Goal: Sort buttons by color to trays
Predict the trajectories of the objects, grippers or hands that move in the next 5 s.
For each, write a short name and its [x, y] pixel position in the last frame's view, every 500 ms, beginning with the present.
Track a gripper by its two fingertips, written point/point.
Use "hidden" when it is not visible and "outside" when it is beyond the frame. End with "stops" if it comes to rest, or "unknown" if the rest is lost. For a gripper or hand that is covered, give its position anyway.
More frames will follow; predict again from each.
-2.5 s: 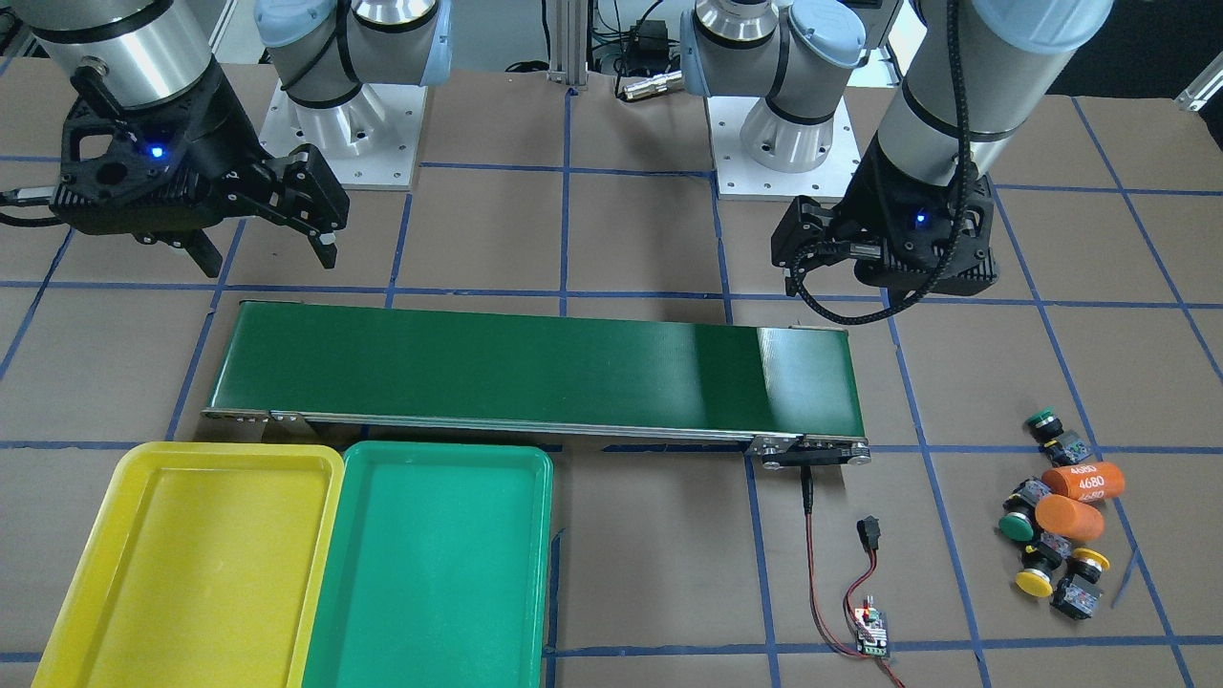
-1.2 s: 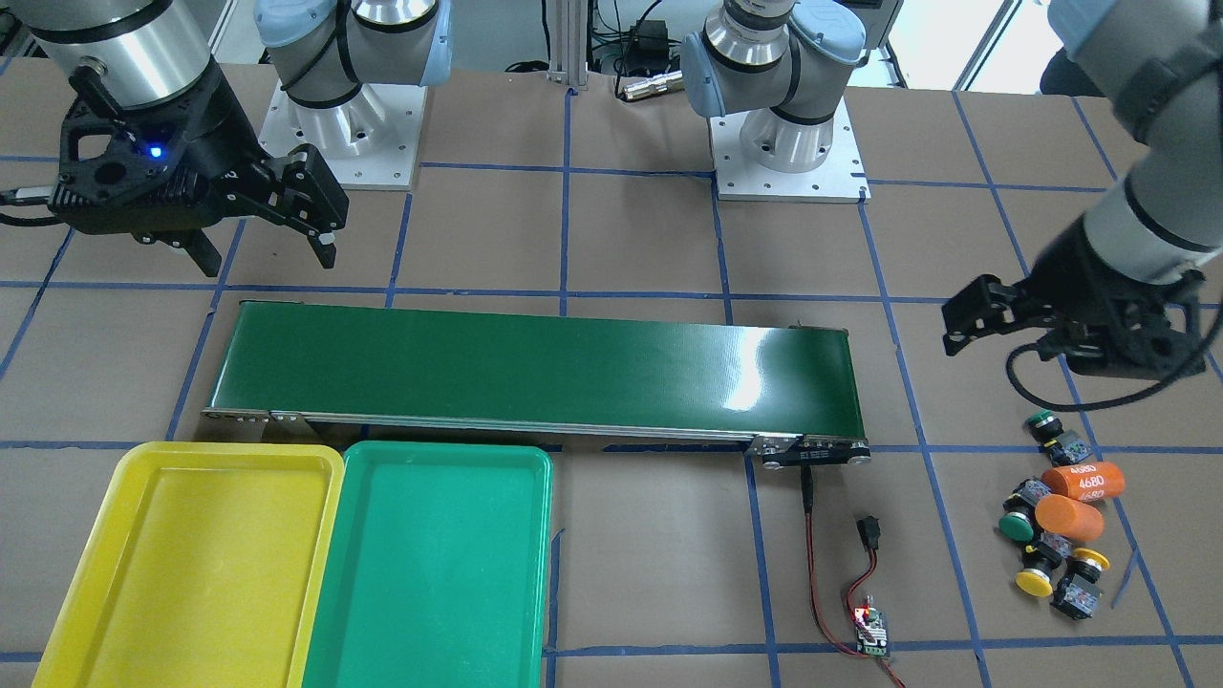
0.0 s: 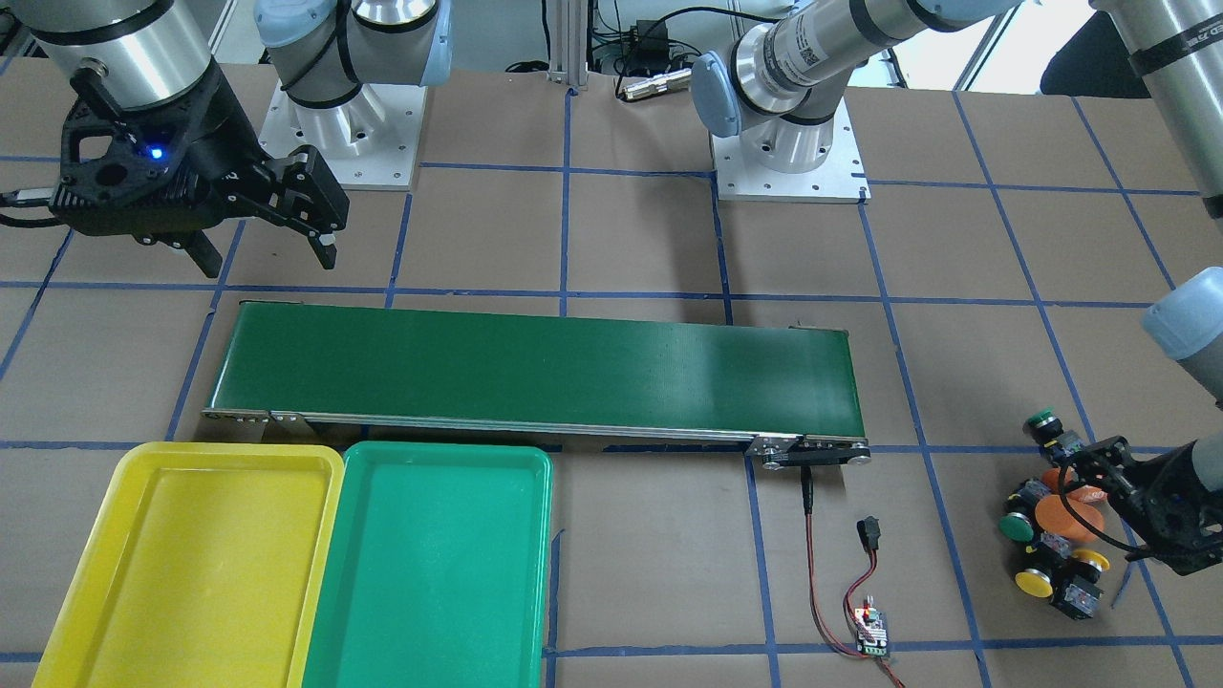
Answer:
plain orange cylinder: [1068, 518] [1068, 518] [1069, 517] [1081, 501] hidden hidden hidden [780, 368] [764, 365] [748, 361] [733, 358]
robot's left gripper: [1125, 553]/[1066, 491] [1101, 548]/[1049, 487] [1071, 547]/[1033, 500] [1068, 524]/[1039, 488] [961, 474]/[933, 435] [805, 403]/[785, 363] [785, 381]/[769, 344] [767, 387]/[749, 352] [777, 392]/[744, 334] [924, 419]/[873, 359] [1013, 469]/[957, 418]

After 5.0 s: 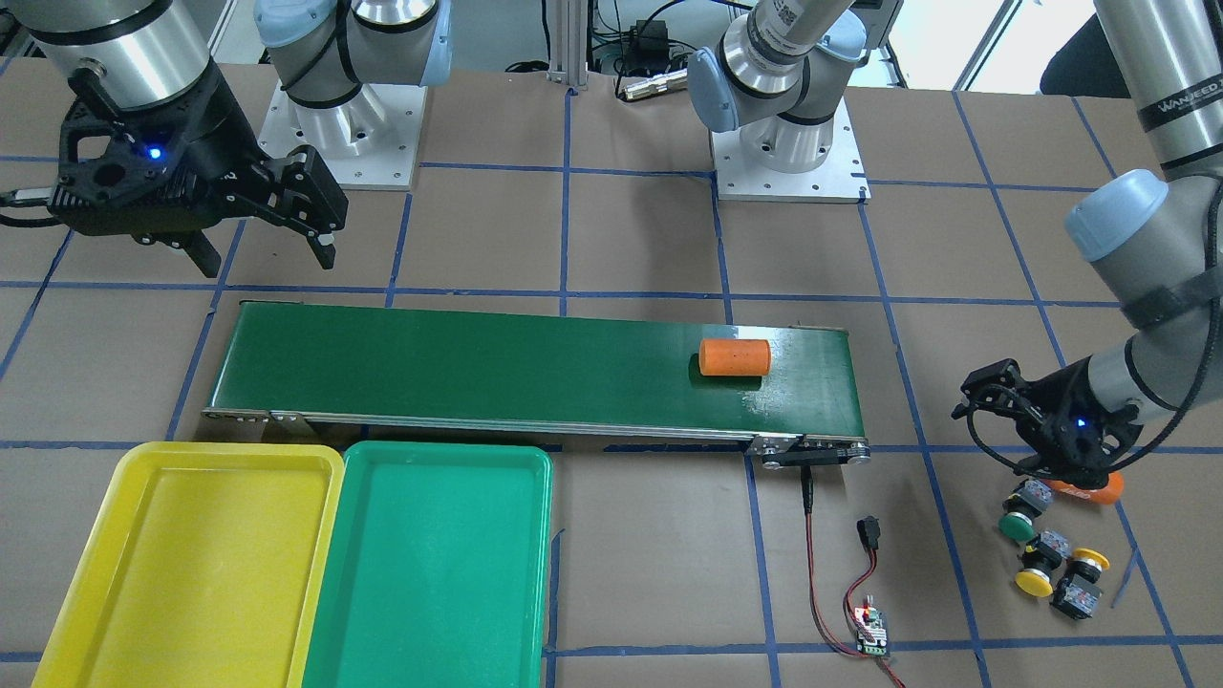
plain orange cylinder: [734, 357] [721, 361] [708, 365] [694, 367] [680, 367] [666, 367] [657, 366] [644, 365] [624, 365] [608, 364] [593, 363]
green push button: [1022, 510] [1023, 511] [1024, 512] [1022, 511] [1019, 508] [1016, 505] [1009, 495] [959, 459] [840, 385] [795, 375] [776, 389]
robot's left gripper: [1010, 467]/[954, 416] [1031, 491]/[972, 450] [1049, 499]/[987, 462] [1056, 514]/[993, 477] [1074, 527]/[1008, 490] [1056, 524]/[996, 488] [1012, 484]/[986, 468] [970, 418]/[942, 408] [840, 355]/[811, 351] [799, 363]/[770, 360] [806, 384]/[762, 380]

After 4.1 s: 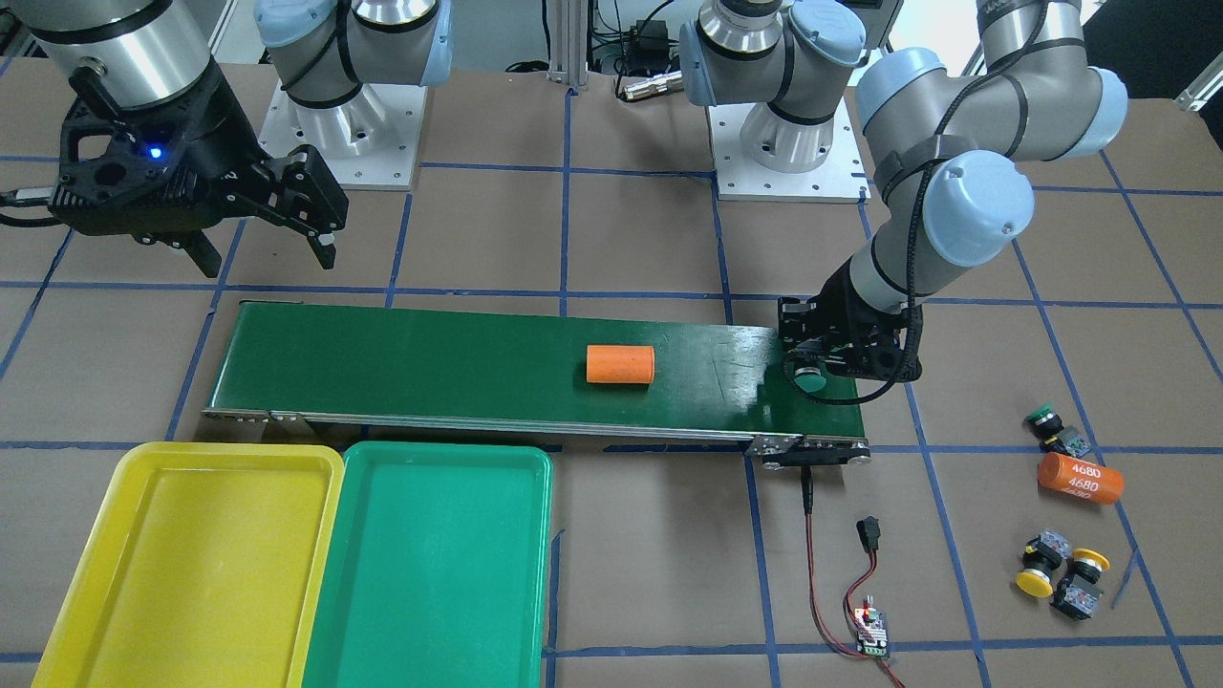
plain orange cylinder: [619, 365] [604, 364] [589, 363] [576, 362] [562, 362] [548, 361] [534, 361] [520, 360] [506, 359] [492, 359] [479, 358]
green push button: [808, 365] [789, 379] [771, 392] [759, 393] [746, 395] [734, 395] [721, 394] [707, 394] [694, 393] [680, 392] [667, 392]
yellow push button: [1080, 583] [1080, 583] [1080, 583] [1080, 583] [1080, 583] [1080, 583] [1080, 583] [1081, 586] [1078, 567] [1074, 543] [956, 473]
robot's left gripper: [817, 349]/[788, 346] [799, 374]/[770, 371] [823, 383]/[765, 378] [975, 444]/[901, 432] [1120, 568]/[1042, 540] [1129, 620]/[1055, 588] [1132, 617]/[1059, 585] [1137, 608]/[1066, 575] [1094, 590]/[1063, 574] [1083, 540]/[1059, 528] [933, 419]/[908, 412]

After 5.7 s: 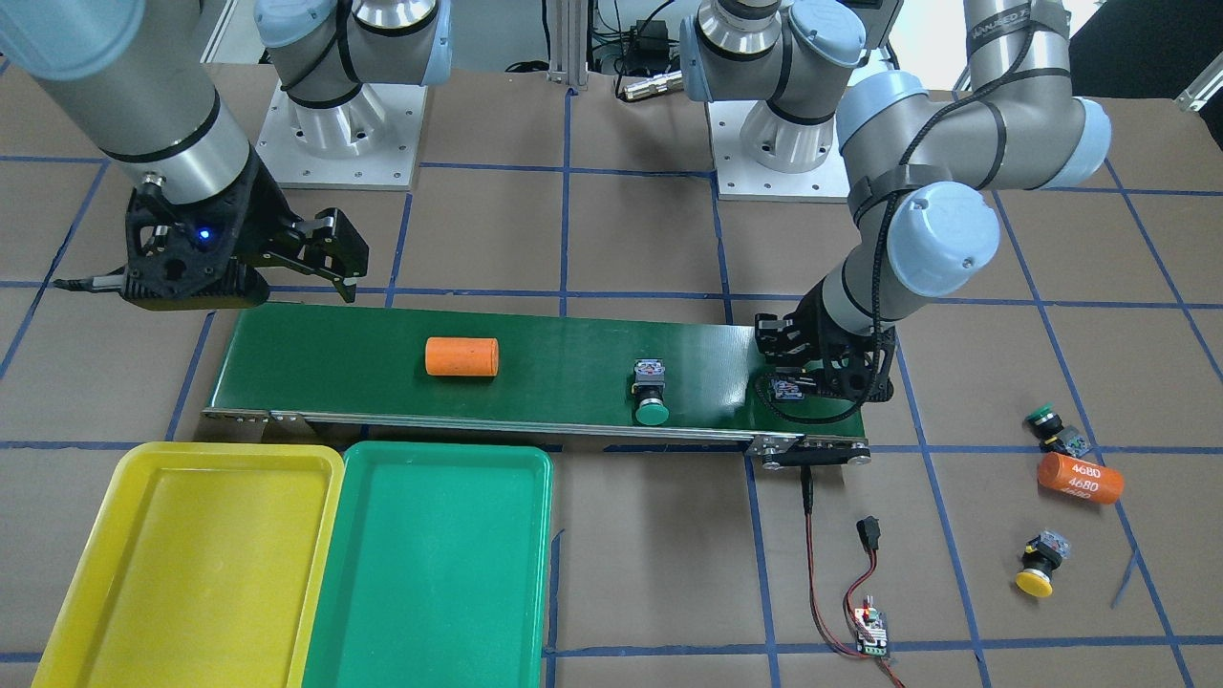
plain orange cylinder: [461, 357] [448, 357] [435, 356] [420, 355] [406, 354] [391, 354] [377, 353] [363, 352] [349, 351] [334, 350] [320, 349]
green push button: [650, 392] [636, 391] [622, 390] [608, 389] [594, 389] [580, 388] [567, 387] [553, 386] [538, 386] [522, 385] [507, 384]
yellow push button: [787, 376] [770, 380] [753, 383] [738, 384] [724, 383] [710, 382] [696, 381] [683, 381] [669, 380] [655, 379] [641, 378]
yellow push button: [1042, 564] [1042, 564] [1042, 564] [1042, 564] [1042, 564] [1040, 563] [1002, 542] [965, 521] [902, 483] [821, 430] [762, 395]
robot's left gripper: [796, 360]/[771, 358] [783, 376]/[747, 372] [888, 430]/[815, 418] [1040, 553]/[961, 520] [1087, 598]/[1012, 558] [1075, 584]/[1008, 547] [1052, 566]/[995, 534] [1006, 531]/[977, 516] [858, 435]/[828, 427] [791, 379]/[762, 375] [783, 382]/[741, 378]
robot's right gripper: [346, 291]/[251, 296] [366, 293]/[279, 298] [374, 292]/[293, 306] [377, 296]/[300, 313] [381, 298]/[305, 310] [382, 305]/[305, 308] stops

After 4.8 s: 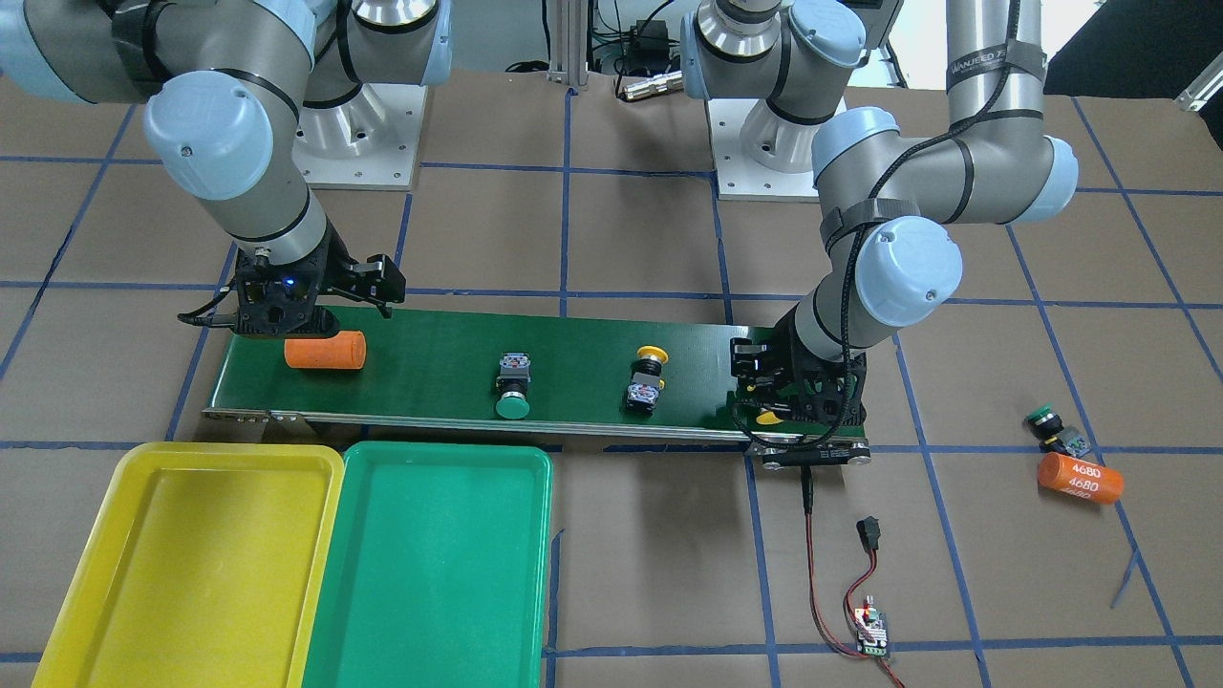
plain orange cylinder: [325, 350] [310, 349] [296, 348] [280, 347] [265, 347] [248, 347] [229, 350] [209, 352] [196, 366] [186, 387] [178, 407]
green push button: [512, 384] [498, 383] [483, 383] [468, 382] [453, 381] [439, 380] [423, 379] [408, 379] [393, 378] [378, 378] [364, 382]
yellow push button: [646, 378] [631, 378] [617, 378] [602, 378] [587, 377] [573, 376] [558, 376] [543, 375] [529, 374] [514, 373] [500, 373]
yellow push button: [768, 396] [752, 394] [736, 392] [721, 391] [707, 390] [693, 390] [678, 389] [664, 388] [649, 388] [635, 387] [620, 386]
green push button: [1057, 434] [1057, 434] [1057, 434] [1057, 434] [1057, 434] [1058, 433] [1062, 432] [1066, 431] [1007, 420] [897, 402] [792, 386]
robot's left gripper: [773, 381]/[743, 378] [863, 393]/[792, 380] [1036, 407]/[968, 381] [1110, 428]/[1042, 396] [1106, 431]/[1044, 396] [1096, 417]/[1037, 412] [1077, 427]/[1022, 432] [1059, 432]/[1033, 434] [1058, 407]/[1031, 409] [965, 399]/[935, 402] [800, 382]/[768, 376]
robot's right gripper: [385, 309]/[309, 311] [385, 310]/[309, 311] [385, 311]/[309, 312] [387, 317]/[312, 319] [393, 323]/[320, 325] [394, 324]/[321, 326] [394, 324]/[321, 326] [394, 327]/[321, 328] [396, 336]/[323, 336] [399, 344]/[329, 344] [398, 348]/[343, 348]

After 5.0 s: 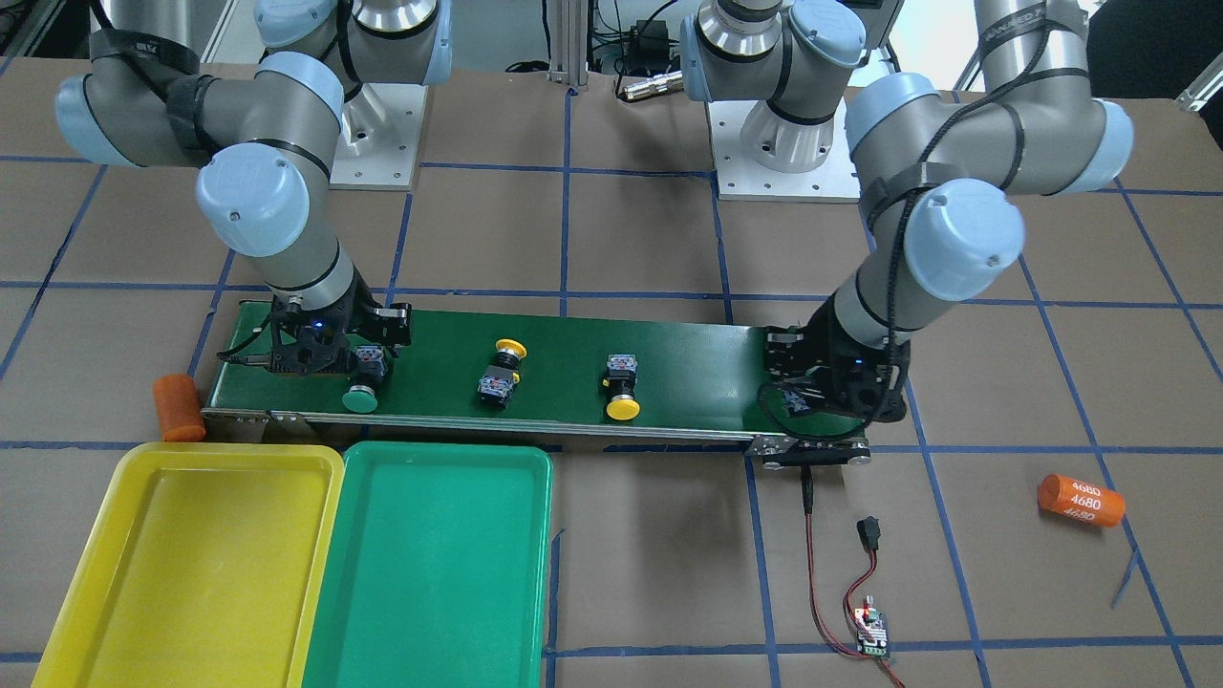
green push button: [365, 378] [350, 421] [340, 464] [385, 513] [424, 554] stops
yellow push button: [501, 373] [487, 372] [473, 371] [460, 371] [447, 371] [432, 371] [418, 371] [407, 372] [377, 391] [298, 455] [226, 514]
yellow push button: [621, 386] [608, 385] [595, 384] [581, 383] [567, 382] [552, 382] [538, 382] [525, 381] [513, 380] [500, 380] [489, 380]
green push button: [795, 386] [762, 385] [731, 384] [719, 382] [707, 380] [692, 379] [678, 378] [665, 377] [652, 376] [641, 376] [631, 376]
robot's left gripper: [809, 384]/[777, 378] [761, 384]/[728, 375] [841, 386]/[770, 372] [1023, 428]/[947, 407] [1113, 489]/[1039, 456] [1116, 498]/[1047, 481] [1122, 499]/[1057, 499] [1137, 513]/[1079, 533] [1112, 487]/[1069, 522] [1093, 488]/[1064, 514] [1091, 490]/[1068, 510]
robot's right gripper: [399, 347]/[341, 347] [383, 356]/[353, 356] [367, 434]/[333, 435] [396, 500]/[359, 503] [418, 491]/[340, 498] [407, 428]/[329, 431] [421, 379]/[350, 373] [429, 369]/[378, 363] [409, 380]/[376, 378] [320, 464]/[284, 465] [248, 504]/[209, 508]

